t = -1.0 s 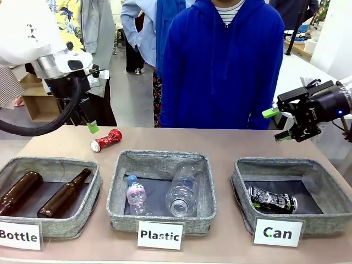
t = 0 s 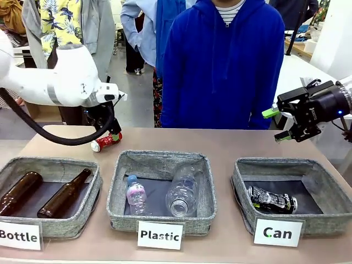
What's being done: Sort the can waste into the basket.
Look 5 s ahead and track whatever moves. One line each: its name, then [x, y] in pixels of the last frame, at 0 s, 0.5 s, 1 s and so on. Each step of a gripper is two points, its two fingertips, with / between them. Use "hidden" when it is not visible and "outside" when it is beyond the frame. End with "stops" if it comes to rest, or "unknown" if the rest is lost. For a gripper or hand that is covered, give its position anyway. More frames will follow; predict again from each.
crushed red can: [106, 140] [106, 140] [105, 140] [104, 140] [103, 139] [83, 150] [63, 160] [85, 155] [137, 144] [197, 146] [256, 149]
robot's left gripper: [116, 139]/[100, 131] [114, 144]/[99, 137] [108, 144]/[105, 142] [106, 143]/[105, 143] [104, 145]/[104, 145] [98, 125]/[98, 125] [75, 175]/[75, 175] [75, 176]/[75, 176] [176, 143]/[176, 143] [280, 128]/[280, 128] [310, 171]/[310, 171]
robot's right gripper: [275, 139]/[263, 116] [275, 139]/[263, 116] [275, 139]/[263, 116] [275, 139]/[263, 116] [275, 139]/[263, 116] [275, 138]/[263, 116] [275, 138]/[263, 116] [275, 138]/[263, 116] outside/[340, 129] outside outside

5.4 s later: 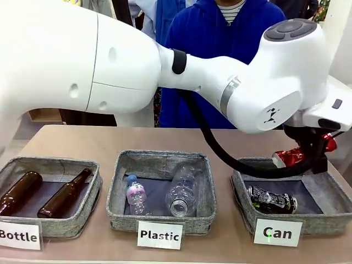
crushed red can: [304, 151] [302, 168] [299, 185] [303, 199] [308, 212] stops
robot's left gripper: [309, 157]/[309, 157] [311, 170]/[306, 156] [313, 170]/[307, 152] [316, 169]/[306, 142] [294, 136]/[276, 112] [282, 128]/[262, 107] [282, 128]/[262, 107] [239, 114]/[214, 110] [90, 121]/[80, 135] [15, 127]/[22, 147] [26, 122]/[28, 142]
robot's right gripper: outside outside outside outside outside [276, 105]/[265, 81] [302, 101]/[296, 73] outside outside [317, 147]/[323, 111] [296, 157]/[298, 126]

